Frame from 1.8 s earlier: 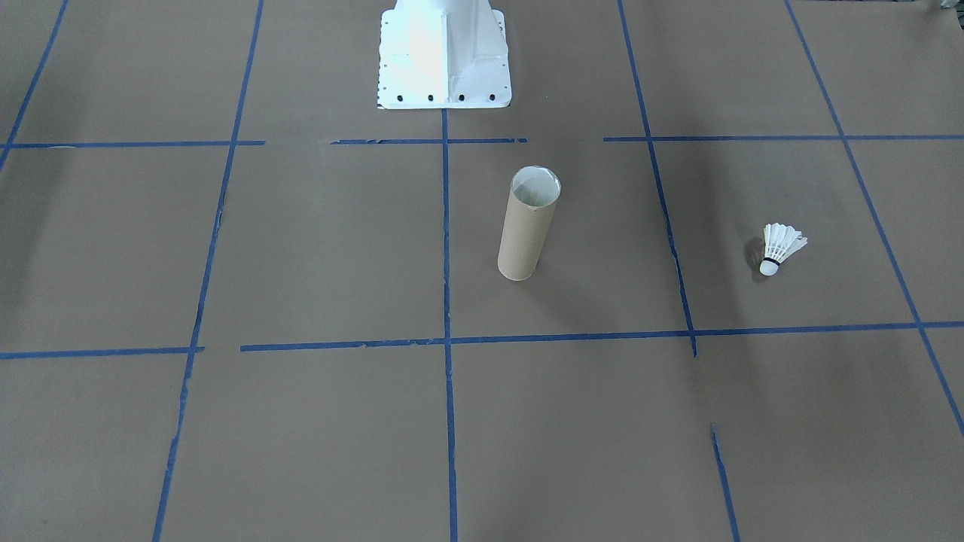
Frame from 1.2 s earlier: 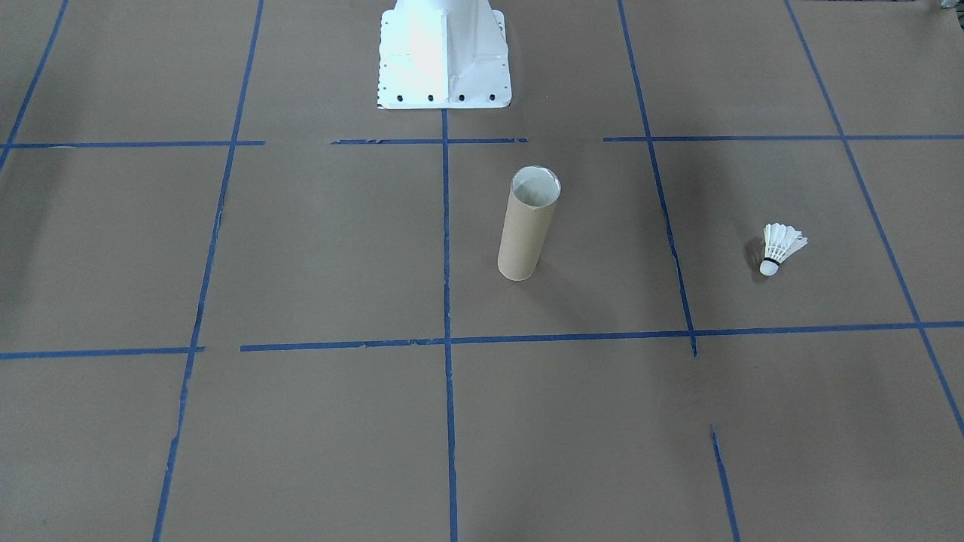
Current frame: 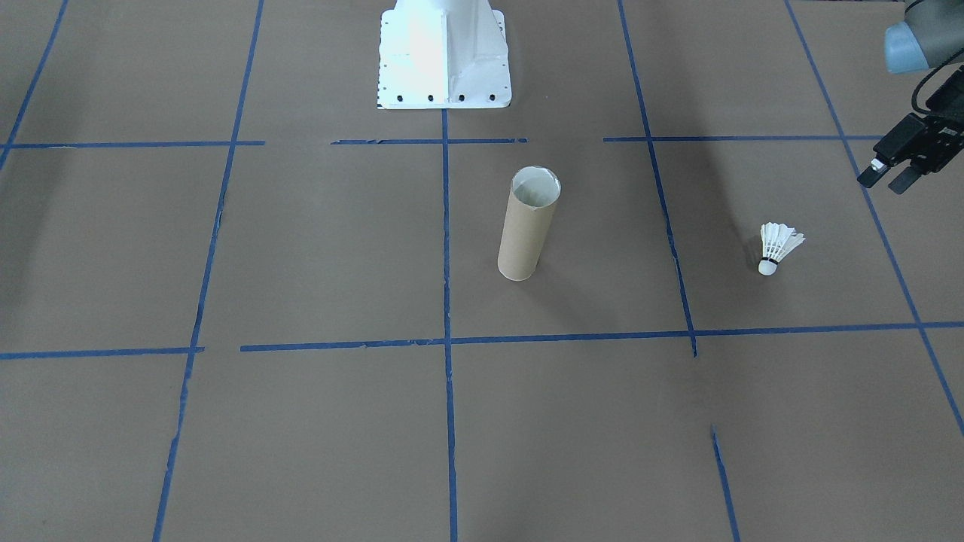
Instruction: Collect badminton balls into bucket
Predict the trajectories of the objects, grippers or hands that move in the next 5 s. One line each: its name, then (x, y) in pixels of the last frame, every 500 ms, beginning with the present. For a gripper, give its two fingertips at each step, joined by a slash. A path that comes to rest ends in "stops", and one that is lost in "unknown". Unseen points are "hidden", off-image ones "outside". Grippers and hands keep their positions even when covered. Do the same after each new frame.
white feather shuttlecock: (779, 245) (779, 245) (779, 245) (779, 245) (780, 235) (782, 209) (785, 183) (759, 148) (715, 106) (671, 72) (627, 97)
black two-finger gripper: (863, 182)/(893, 190) (811, 197)/(833, 196) (792, 218)/(809, 214) (777, 240)/(789, 234) (769, 242)/(778, 235) (771, 215)/(780, 209) (773, 188)/(782, 182) (744, 151)/(753, 144) (695, 108)/(704, 100) (646, 72)/(655, 63) (602, 100)/(611, 91)

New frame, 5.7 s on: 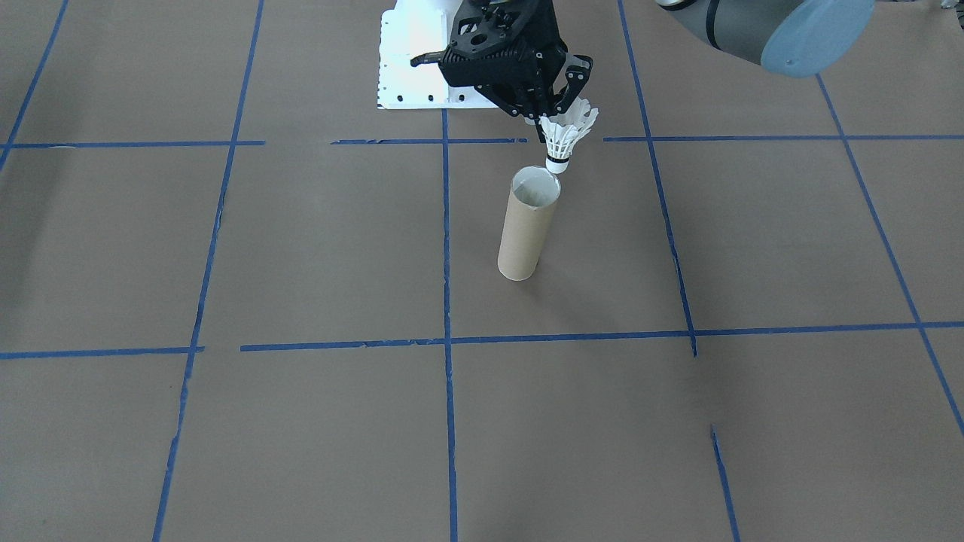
white feather shuttlecock: (565, 131) (553, 153) (542, 176) (536, 187) stops
black two-finger gripper: (542, 139)/(550, 129) (533, 146)/(548, 141) (524, 153)/(546, 152) (519, 155)/(560, 158) (518, 153)/(589, 157) (623, 186)/(680, 186) (749, 227)/(783, 221) (874, 268)/(887, 256) outside outside outside

